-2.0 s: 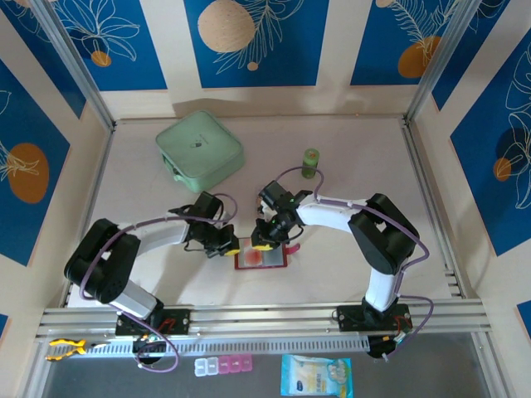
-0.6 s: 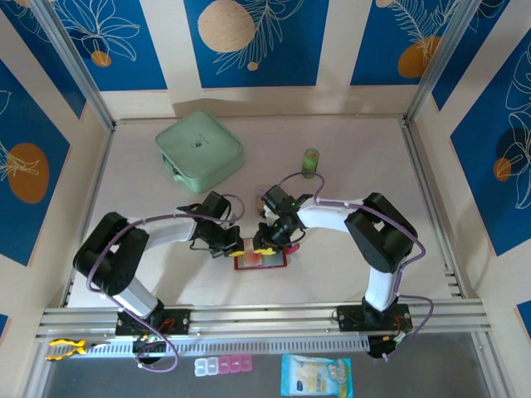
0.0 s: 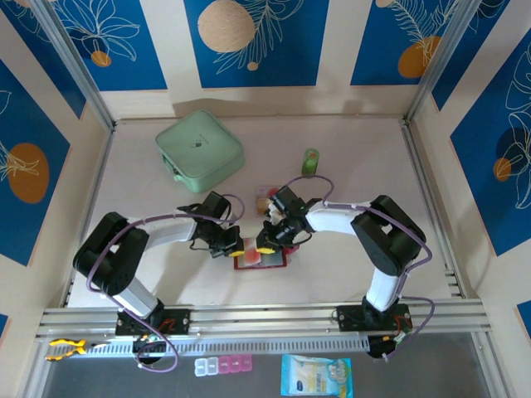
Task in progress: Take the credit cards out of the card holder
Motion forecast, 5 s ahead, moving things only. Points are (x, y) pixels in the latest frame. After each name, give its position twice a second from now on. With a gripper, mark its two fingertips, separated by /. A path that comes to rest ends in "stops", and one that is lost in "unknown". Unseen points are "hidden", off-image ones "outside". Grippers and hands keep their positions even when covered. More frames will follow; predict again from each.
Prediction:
white card with red circles: (252, 252) (258, 251) (262, 251) (263, 248) (274, 229) (277, 199) (272, 187) (270, 188) (270, 190) stops
robot's left gripper: (245, 250)/(245, 250) (245, 250)/(245, 250) (245, 250)/(245, 250) (245, 250)/(245, 250) (244, 247)/(245, 247) (238, 239)/(239, 239) (224, 241)/(226, 241) (216, 244)/(218, 243) (210, 243)/(217, 239) (178, 224)/(205, 216) (152, 203)/(182, 199)
robot's right gripper: (262, 241)/(264, 242) (269, 239)/(270, 239) (274, 238)/(275, 238) (272, 237)/(273, 237) (285, 216)/(285, 216) (296, 191)/(296, 191) (286, 172)/(286, 172) (287, 178)/(287, 177) (291, 178)/(292, 174) (312, 193)/(334, 174) (347, 196)/(375, 196)

